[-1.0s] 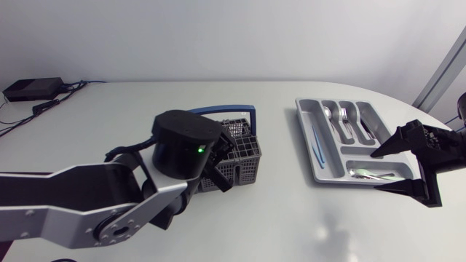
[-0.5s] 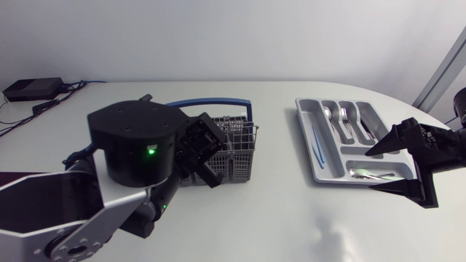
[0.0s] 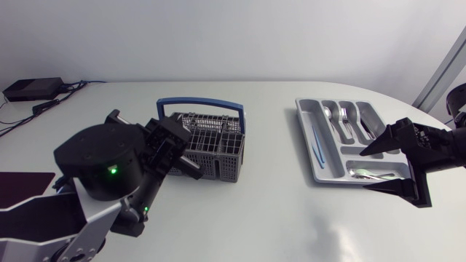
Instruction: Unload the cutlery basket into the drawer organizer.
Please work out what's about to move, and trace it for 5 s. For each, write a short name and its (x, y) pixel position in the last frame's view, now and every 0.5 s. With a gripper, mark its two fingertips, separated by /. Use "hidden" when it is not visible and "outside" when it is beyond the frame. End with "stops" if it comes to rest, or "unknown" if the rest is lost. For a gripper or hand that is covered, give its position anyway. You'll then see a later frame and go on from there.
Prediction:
white plastic spoon: hidden (185, 97) (237, 119) (253, 122) (257, 124) (258, 125) (258, 127) (306, 144) (367, 163) (380, 166) (371, 172)
robot's left gripper: (180, 120)/(180, 120) (176, 86)/(176, 86) (230, 102)/(230, 102) (243, 106)/(243, 106) (246, 110)/(246, 110) (247, 111)/(247, 111) (246, 113)/(248, 114) (214, 84)/(242, 87) (192, 82)/(223, 91) (174, 87)/(203, 99) (168, 94)/(197, 107)
robot's right gripper: (362, 191)/(359, 157) (344, 184)/(343, 145) (296, 143)/(310, 108) (261, 143)/(273, 124) (255, 135)/(263, 125) (255, 130)/(258, 127) (254, 129)/(255, 127) (286, 147)/(287, 145) (364, 168)/(364, 167) (373, 169)/(373, 167) (368, 177)/(366, 170)

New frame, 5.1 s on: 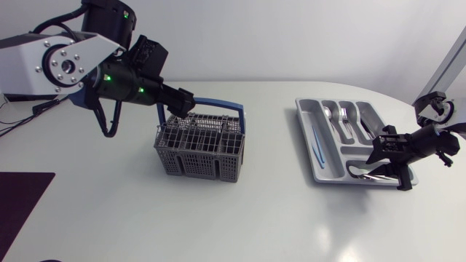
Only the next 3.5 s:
robot's left gripper: (168, 98)/(196, 112) (156, 101)/(184, 118) (148, 123)/(170, 141) (170, 136)/(173, 138) (180, 144)/(181, 145) (164, 130)/(165, 131) (93, 134)/(118, 148) (52, 141)/(91, 153)
robot's right gripper: (368, 177)/(366, 166) (372, 174)/(369, 148) (308, 141)/(310, 124) (245, 143)/(245, 142) (233, 144)/(233, 144) (252, 116)/(252, 115) (325, 111)/(332, 105) (377, 119)/(397, 111)

